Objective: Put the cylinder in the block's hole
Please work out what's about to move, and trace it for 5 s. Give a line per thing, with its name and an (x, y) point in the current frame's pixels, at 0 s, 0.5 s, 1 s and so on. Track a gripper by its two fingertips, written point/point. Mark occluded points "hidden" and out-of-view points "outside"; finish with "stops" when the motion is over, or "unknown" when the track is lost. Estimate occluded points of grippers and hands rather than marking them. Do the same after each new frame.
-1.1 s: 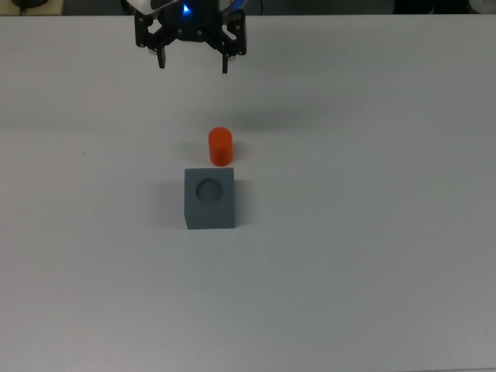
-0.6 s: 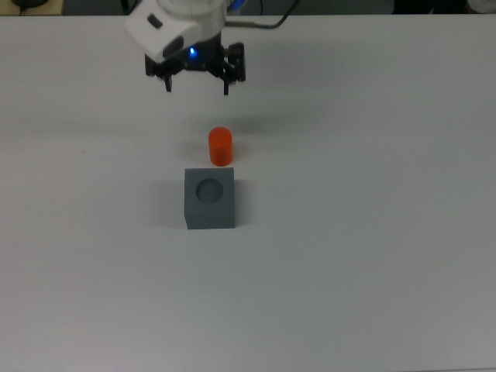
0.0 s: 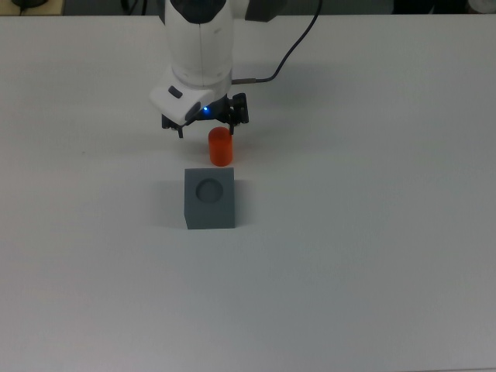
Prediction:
orange cylinder: (221, 146) (221, 146) (220, 143) (207, 132) (197, 132) (199, 168) (201, 177) (212, 181) stops
gripper: (187, 133)/(233, 131) (205, 139)/(248, 133) (214, 140)/(238, 137) (191, 116)/(218, 114) (184, 122)/(213, 121) (186, 160)/(214, 160) (187, 169)/(215, 169) (200, 171)/(227, 170) (188, 168)/(233, 167) (168, 93)/(225, 94) (153, 34)/(212, 37)

